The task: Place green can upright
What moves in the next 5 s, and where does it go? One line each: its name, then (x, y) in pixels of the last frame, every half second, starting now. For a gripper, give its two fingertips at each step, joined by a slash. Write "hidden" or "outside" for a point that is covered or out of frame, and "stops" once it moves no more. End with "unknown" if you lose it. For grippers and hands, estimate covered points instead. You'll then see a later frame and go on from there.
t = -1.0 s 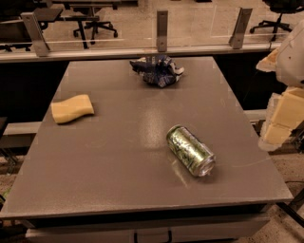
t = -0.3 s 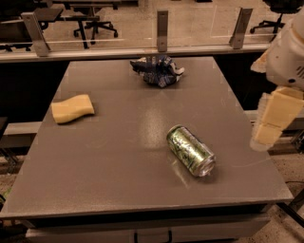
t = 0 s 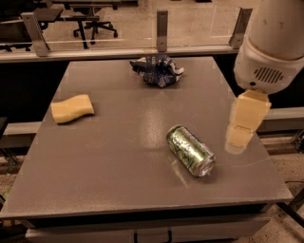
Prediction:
green can: (191, 151) (191, 151) (191, 151) (191, 151) (191, 151) (191, 151) (190, 151) (187, 145) (181, 127) (181, 118) (181, 112)
robot gripper: (234, 150)/(239, 74) (207, 151)/(222, 83) (183, 154)/(212, 95) (171, 158)/(211, 105) (159, 163)/(210, 115) (163, 160)/(206, 120) (173, 153)/(195, 133) (173, 148)/(190, 128) (169, 130)/(183, 112) (171, 122)/(180, 102) (174, 118)/(179, 93)

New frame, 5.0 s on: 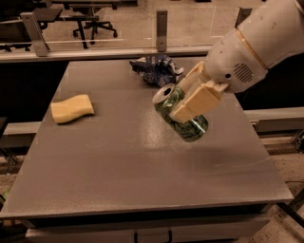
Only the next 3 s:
green can: (181, 112) (184, 111) (184, 115) (185, 118) (186, 120) (187, 120) (188, 121)
robot gripper: (174, 118)/(179, 93) (180, 117)/(184, 88) (183, 121)/(187, 90) (186, 125)/(190, 94) (187, 126)/(192, 97) (188, 126)/(194, 98) (189, 127)/(195, 100)

